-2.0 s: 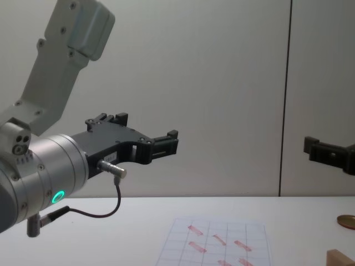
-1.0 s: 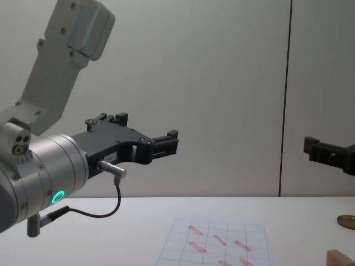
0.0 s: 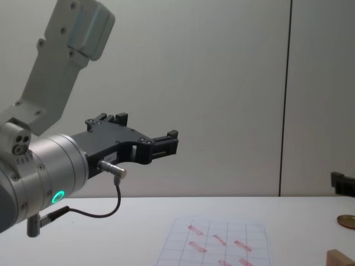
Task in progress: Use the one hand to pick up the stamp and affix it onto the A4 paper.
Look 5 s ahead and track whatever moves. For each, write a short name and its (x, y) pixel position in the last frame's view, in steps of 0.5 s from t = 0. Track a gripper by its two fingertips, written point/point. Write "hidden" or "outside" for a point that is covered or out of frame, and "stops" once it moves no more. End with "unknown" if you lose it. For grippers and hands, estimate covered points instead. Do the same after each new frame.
wooden stamp block: (341, 263) (341, 263) (341, 263) (341, 263) (341, 263) (341, 263) (341, 263) (334, 252) (326, 238) (305, 219) (280, 215)
round red ink pad: hidden hidden hidden hidden hidden hidden hidden hidden (310, 252) (284, 250) (273, 254)
robot's right gripper: (335, 179)/outside (330, 205)/outside (325, 232)/outside (322, 247)/outside (325, 255)/(354, 246) (334, 256)/(344, 253) (336, 259)/(345, 256) (335, 260)/(345, 257) (325, 240)/(334, 238) (297, 200)/(306, 197) (272, 202)/(281, 199)

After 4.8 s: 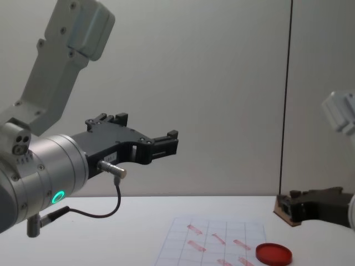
wooden stamp block: (287, 211) (269, 221) (258, 248) (251, 259) (246, 265) hidden hidden hidden (247, 258) (245, 215) (259, 184)
robot's right gripper: (279, 200)/(289, 197) (262, 211)/(271, 208) (250, 238)/(258, 233) (240, 262)/(248, 257) outside outside outside outside outside (235, 217)/(244, 212) (252, 187)/(261, 184)

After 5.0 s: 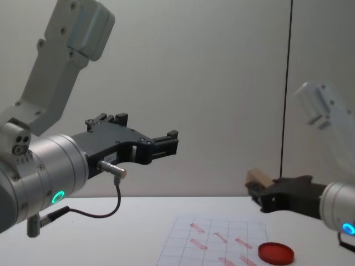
wooden stamp block: (259, 184) (295, 167) (312, 165) (307, 176) (281, 198) (268, 213) (267, 220) (267, 225) (270, 231) (273, 237) (275, 241)
robot's right gripper: (252, 187)/(261, 184) (287, 172)/(297, 169) (305, 168)/(315, 166) (301, 181)/(311, 179) (273, 203)/(282, 200) (261, 220)/(270, 217) (262, 226)/(270, 223) (262, 230)/(271, 226) (270, 233)/(278, 230) (271, 237)/(279, 234) (264, 239)/(280, 233)

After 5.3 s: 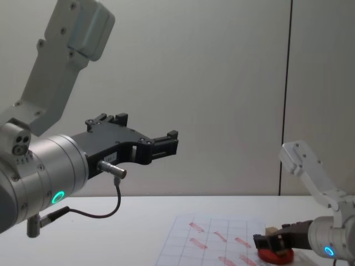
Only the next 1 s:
robot's right gripper: (257, 238)/(283, 228) (252, 218)/(287, 206) (269, 187)/(308, 176)

